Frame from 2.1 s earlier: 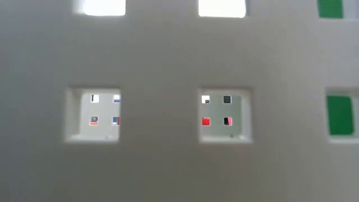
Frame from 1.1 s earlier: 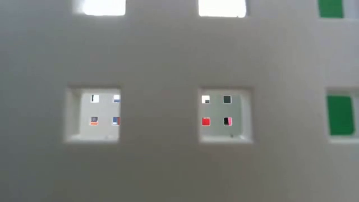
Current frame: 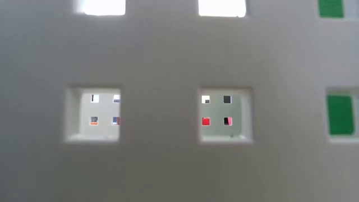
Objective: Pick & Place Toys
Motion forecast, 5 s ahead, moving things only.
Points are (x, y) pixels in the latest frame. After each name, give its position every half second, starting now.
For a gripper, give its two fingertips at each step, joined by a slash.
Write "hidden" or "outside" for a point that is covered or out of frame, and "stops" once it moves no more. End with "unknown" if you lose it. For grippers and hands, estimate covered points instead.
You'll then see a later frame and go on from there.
black robot gripper: outside outside outside outside outside outside outside outside (91, 21)/(108, 25) (83, 84)/(106, 86) (81, 107)/(103, 109)

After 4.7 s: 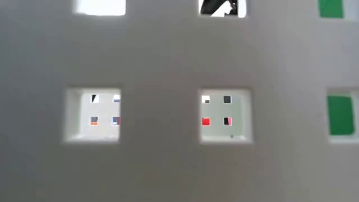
black robot gripper: (81, 100)/(104, 102) (81, 112)/(103, 113) (85, 115)/(100, 116) (87, 112)/(98, 113) (87, 87)/(98, 88) (90, 42)/(101, 43) outside outside outside outside outside

